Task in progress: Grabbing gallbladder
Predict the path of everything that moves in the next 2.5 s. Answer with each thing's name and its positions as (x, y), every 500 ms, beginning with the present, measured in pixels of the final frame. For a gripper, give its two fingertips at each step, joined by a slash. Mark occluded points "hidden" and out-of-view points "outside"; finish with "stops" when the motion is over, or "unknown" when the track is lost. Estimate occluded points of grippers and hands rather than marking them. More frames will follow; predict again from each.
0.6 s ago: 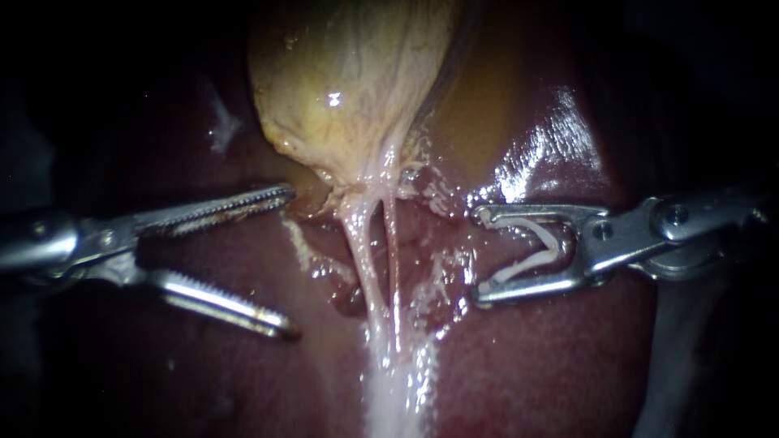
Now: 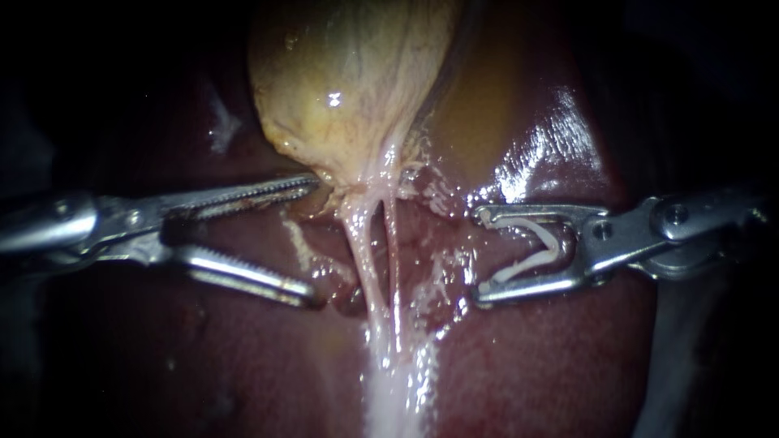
left gripper: (318, 183)/(320, 301) (333, 181)/(336, 258) (349, 179)/(351, 215) (350, 172)/(353, 184) (330, 156)/(333, 171) (311, 141)/(314, 157)

